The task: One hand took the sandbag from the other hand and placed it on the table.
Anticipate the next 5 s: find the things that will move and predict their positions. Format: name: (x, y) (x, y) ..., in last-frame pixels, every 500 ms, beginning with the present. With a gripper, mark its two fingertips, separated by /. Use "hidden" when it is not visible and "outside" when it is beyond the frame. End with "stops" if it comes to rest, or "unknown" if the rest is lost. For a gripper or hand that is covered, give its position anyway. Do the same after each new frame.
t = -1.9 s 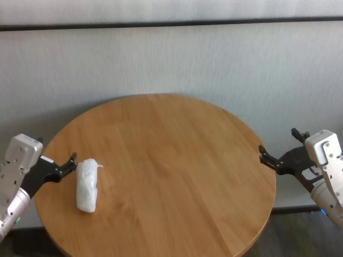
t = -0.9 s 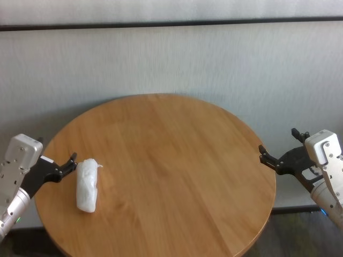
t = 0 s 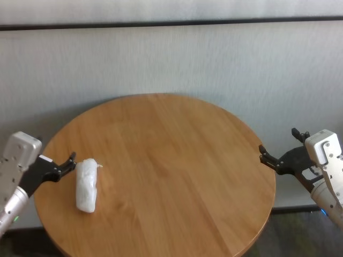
robot's left gripper: (38, 136)/(70, 150) (41, 150)/(74, 159) (54, 168)/(86, 175) (65, 179)/(97, 186) (71, 187)/(103, 192) (73, 186)/(104, 192) (69, 184)/(100, 189) (68, 179)/(98, 184) (69, 176)/(98, 182) (70, 178)/(95, 182) (73, 179)/(91, 182)

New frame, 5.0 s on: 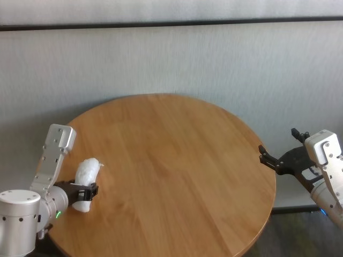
white sandbag: (85, 184) (86, 184) (86, 184) (86, 184) (97, 175) (117, 151) (140, 122) (167, 102) (177, 106) (179, 109) (180, 111)
robot's left gripper: (73, 179)/(91, 182) (74, 179)/(90, 182) (75, 180)/(89, 182) (75, 180)/(89, 182) (85, 170)/(98, 173) (104, 139)/(117, 143) (128, 114)/(141, 118) (152, 100)/(165, 104) (163, 100)/(176, 105) (165, 102)/(178, 107) (167, 105)/(180, 110)

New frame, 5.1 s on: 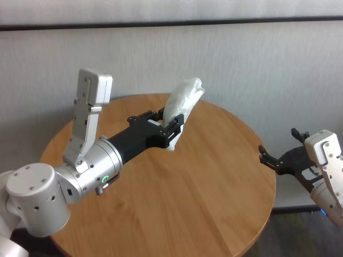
robot's right gripper: (259, 147)/(289, 132) (259, 147)/(289, 132) (257, 147)/(286, 131) (245, 141)/(273, 126) (234, 129)/(257, 117) (223, 118)/(238, 111) (209, 110)/(219, 108) (196, 110)/(204, 111) (193, 106)/(199, 109) (188, 101)/(193, 106) (182, 98)/(187, 103)

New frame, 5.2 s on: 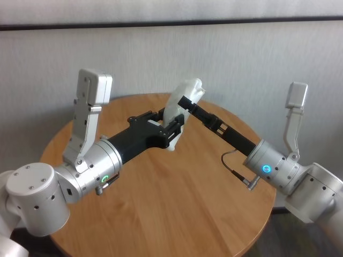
white sandbag: (181, 112) (181, 112) (181, 112) (181, 112) (181, 112) (181, 112) (181, 112) (181, 112) (187, 114) (201, 121) (217, 136)
robot's left gripper: (167, 106)/(180, 111) (167, 106)/(180, 111) (167, 106)/(180, 111) (167, 106)/(180, 111) (167, 106)/(180, 111) (167, 106)/(180, 111) (167, 106)/(180, 111) (165, 105)/(182, 112) (157, 103)/(183, 113) (125, 101)/(157, 108) (95, 111)/(129, 114)
robot's right gripper: (181, 97)/(186, 102) (178, 97)/(183, 102) (177, 97)/(182, 103) (177, 97)/(181, 102) (178, 97)/(181, 101) (178, 98)/(181, 101) (178, 98)/(181, 101) (179, 98)/(182, 102) (184, 100)/(187, 103) (201, 110)/(208, 112) (228, 132)/(239, 132)

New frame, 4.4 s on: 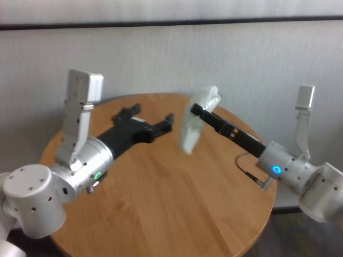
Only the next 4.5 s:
white sandbag: (198, 118) (214, 133) (230, 148) (242, 161) (238, 164) (230, 165) (207, 170) (188, 178) (182, 180) (182, 180)
robot's left gripper: (133, 100)/(164, 109) (98, 108)/(132, 112) (91, 117)/(125, 120) (92, 116)/(126, 119) (92, 116)/(126, 118) (92, 115)/(126, 118) (85, 113)/(119, 115) (73, 111)/(109, 112) (73, 120)/(108, 120) (69, 125)/(105, 125)
robot's right gripper: (197, 107)/(202, 109) (222, 127)/(232, 128) (241, 147)/(253, 146) (230, 155)/(243, 152) (225, 158)/(239, 155) (223, 158)/(241, 154) (217, 154)/(239, 148) (192, 141)/(214, 130) (165, 136)/(187, 122) (153, 139)/(175, 124)

